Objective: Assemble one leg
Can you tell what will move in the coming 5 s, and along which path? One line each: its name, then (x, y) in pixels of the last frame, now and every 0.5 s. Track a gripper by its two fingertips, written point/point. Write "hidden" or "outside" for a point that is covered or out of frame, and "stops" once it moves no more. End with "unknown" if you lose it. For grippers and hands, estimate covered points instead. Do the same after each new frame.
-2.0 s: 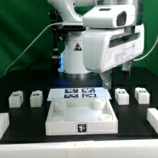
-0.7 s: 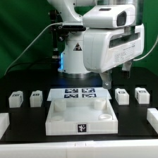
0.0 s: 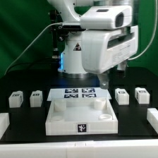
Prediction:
white square tabletop: (81, 117) (81, 117) (81, 117) (81, 117) (81, 117) (81, 117) (81, 117) (82, 119) (82, 119) (92, 122) (120, 128)
gripper: (110, 87)/(122, 79) (105, 85)/(101, 77) (105, 86)/(95, 78) (83, 95)/(79, 85) (80, 98)/(78, 87) (80, 110)/(79, 99) (79, 109)/(79, 101) (79, 105)/(79, 104) (79, 105)/(79, 104) (88, 108)/(88, 107) (112, 114)/(112, 113)

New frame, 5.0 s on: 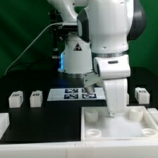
white square tabletop: (120, 128) (122, 129) (123, 129) stops
gripper: (112, 114)/(112, 113) (117, 116)/(116, 115) (117, 119)/(115, 113) (118, 122)/(114, 110) (118, 122)/(114, 110) (119, 109)/(121, 99) (132, 101)/(150, 95) (138, 97)/outside (137, 94)/outside (136, 91)/outside (140, 94)/outside

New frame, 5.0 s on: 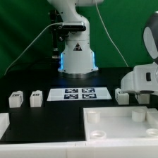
white table leg with tags: (142, 96) (142, 96) (143, 96) (144, 95) (147, 90) (149, 83) (150, 76) (151, 69) (154, 68) (157, 71) (157, 86)
gripper: (140, 94)/outside (138, 96)/outside (136, 96)/(156, 97) (141, 97)/(151, 97) (141, 96)/(151, 96) (151, 77)/outside (144, 63)/(156, 62) (149, 64)/outside (155, 59)/outside (155, 65)/outside outside

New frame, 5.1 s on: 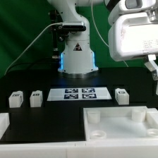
white table leg with tags: (157, 89) (148, 106) (153, 111) (155, 114) (154, 116) (153, 118) stops
gripper: outside (140, 98)/(154, 96) (147, 104)/outside (151, 106)/outside (150, 111)/outside (150, 112)/outside (142, 113)/outside (141, 113)/outside (138, 108)/outside (138, 108)/outside (133, 113)/outside

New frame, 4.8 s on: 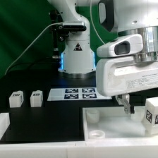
white table leg with tags: (154, 118) (154, 118) (154, 118) (154, 118) (154, 118) (155, 117) (155, 117) (156, 117) (156, 115) (155, 115) (155, 117)
gripper: (138, 108)/outside (137, 107)/outside (141, 102)/outside (142, 109)/outside (144, 112)/outside (149, 110)/outside (149, 110)/outside (152, 111)/outside (157, 109)/outside outside (157, 106)/outside

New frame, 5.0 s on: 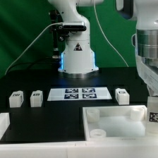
white table leg with tags: (155, 117) (155, 117) (155, 117) (156, 117) (156, 117) (155, 118) (155, 118) (153, 118) (151, 118) stops
gripper: (157, 106)/outside (142, 105)/outside (143, 111)/outside (154, 110)/outside outside outside (156, 109)/outside (146, 112)/outside outside outside outside

